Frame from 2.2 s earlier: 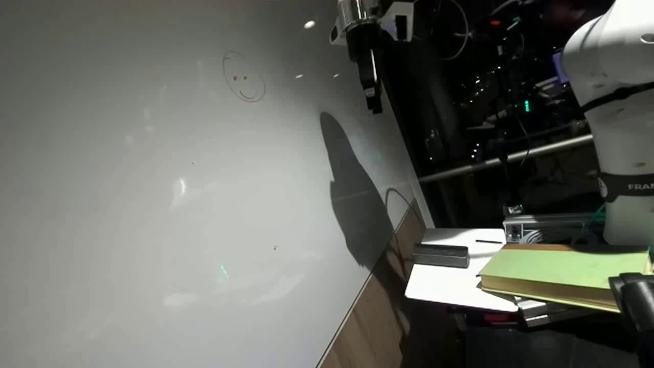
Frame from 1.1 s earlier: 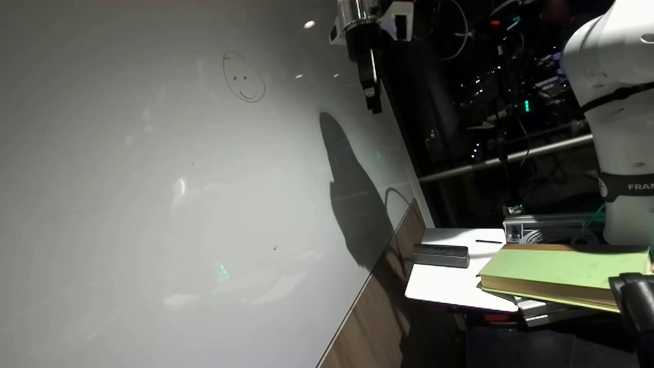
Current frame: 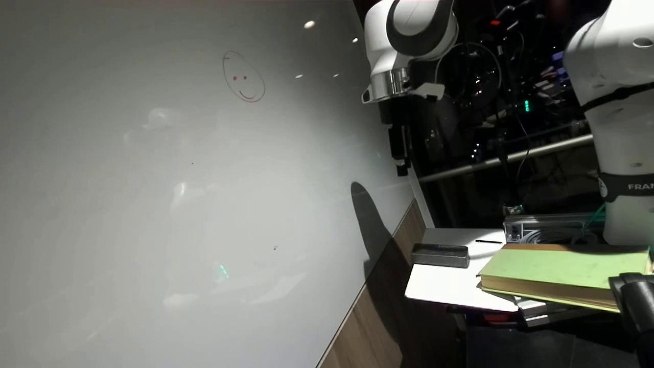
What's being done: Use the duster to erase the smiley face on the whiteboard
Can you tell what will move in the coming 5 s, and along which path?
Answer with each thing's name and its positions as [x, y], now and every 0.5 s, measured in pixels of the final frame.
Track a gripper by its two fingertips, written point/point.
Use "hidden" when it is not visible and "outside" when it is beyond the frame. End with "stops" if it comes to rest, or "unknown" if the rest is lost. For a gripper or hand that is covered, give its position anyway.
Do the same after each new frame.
black rectangular duster: [440, 256] [440, 256] [440, 256] [440, 256] [440, 256] [440, 256] [436, 255] [410, 237] [352, 179] [288, 125] [255, 106]
gripper: [406, 167]/[403, 175] [413, 198]/[411, 210] [429, 224]/[428, 242] [434, 230]/[433, 249] [432, 233]/[431, 253] [434, 240]/[433, 258] [434, 246]/[434, 257] [407, 229]/[405, 239] [353, 169]/[347, 175] [289, 112]/[278, 112] [267, 103]/[254, 102]

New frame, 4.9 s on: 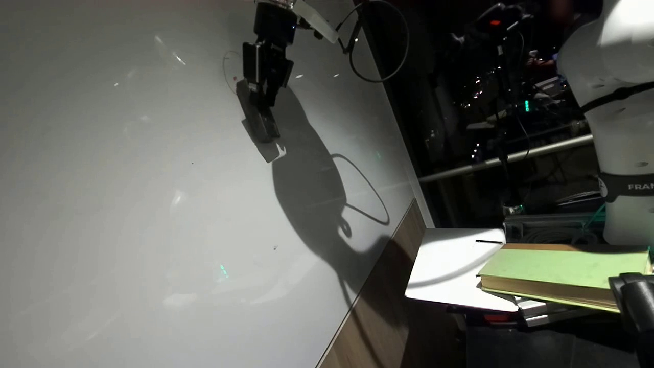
black rectangular duster: [257, 111] [238, 75] [246, 72] [278, 102] [244, 87] [211, 72] [205, 70] [224, 80] [260, 86] [318, 133] [404, 196]
gripper: [269, 105]/[256, 104] [250, 69]/[235, 65] [257, 68]/[243, 64] [291, 99]/[280, 99] [291, 102]/[280, 102] [229, 70]/[213, 68] [211, 60]/[192, 57] [237, 74]/[221, 74] [265, 69]/[251, 68] [321, 127]/[314, 131] [402, 184]/[402, 192]

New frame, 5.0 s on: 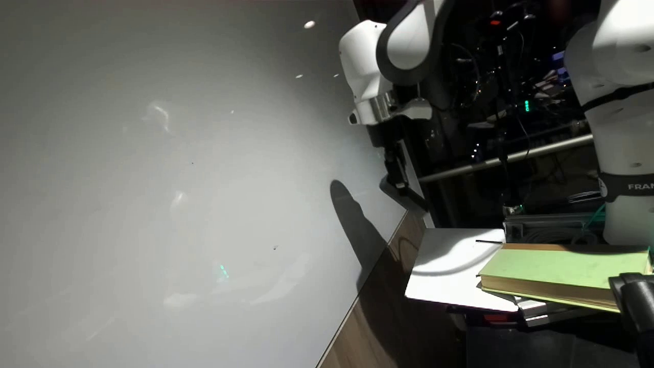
black rectangular duster: [404, 196] [436, 233] [455, 245] [456, 249] [449, 249] stops
gripper: [402, 184]/[402, 192] [431, 216]/[433, 226] [449, 232]/[452, 242] [452, 238]/[456, 249] [441, 233]/[444, 246] [441, 227]/[445, 245] [407, 205]/[406, 218] [389, 162]/[391, 171] [389, 134]/[398, 137] [394, 121]/[413, 121] [398, 119]/[418, 116]

